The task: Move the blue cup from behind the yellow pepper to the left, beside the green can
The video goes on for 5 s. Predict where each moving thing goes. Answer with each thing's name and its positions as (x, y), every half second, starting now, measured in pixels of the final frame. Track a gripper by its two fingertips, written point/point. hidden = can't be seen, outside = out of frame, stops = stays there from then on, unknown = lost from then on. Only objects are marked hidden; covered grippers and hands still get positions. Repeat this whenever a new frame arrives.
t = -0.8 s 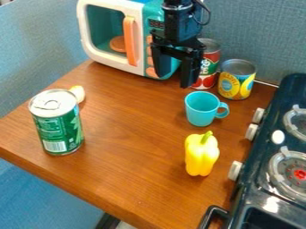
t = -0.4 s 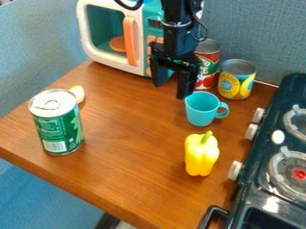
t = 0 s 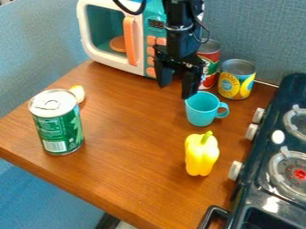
blue cup: (205, 109) (205, 109) (205, 109) (205, 109) (199, 101) (192, 92) (171, 86) (127, 85) (116, 89) (112, 94) (110, 97)
black robot gripper: (164, 87)/(186, 98) (164, 88)/(188, 99) (171, 94)/(194, 104) (175, 100)/(195, 108) (173, 94)/(188, 99) (170, 85)/(179, 88) (151, 79)/(156, 81) (107, 79)/(113, 80) (96, 83)/(102, 84) (93, 87)/(99, 88) (88, 91)/(100, 94)

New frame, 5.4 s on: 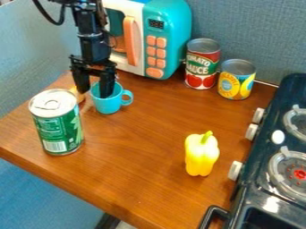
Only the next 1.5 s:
black robot gripper: (83, 93)/(105, 99) (86, 52)/(109, 61) (150, 65)/(170, 78) (194, 89)/(216, 106)

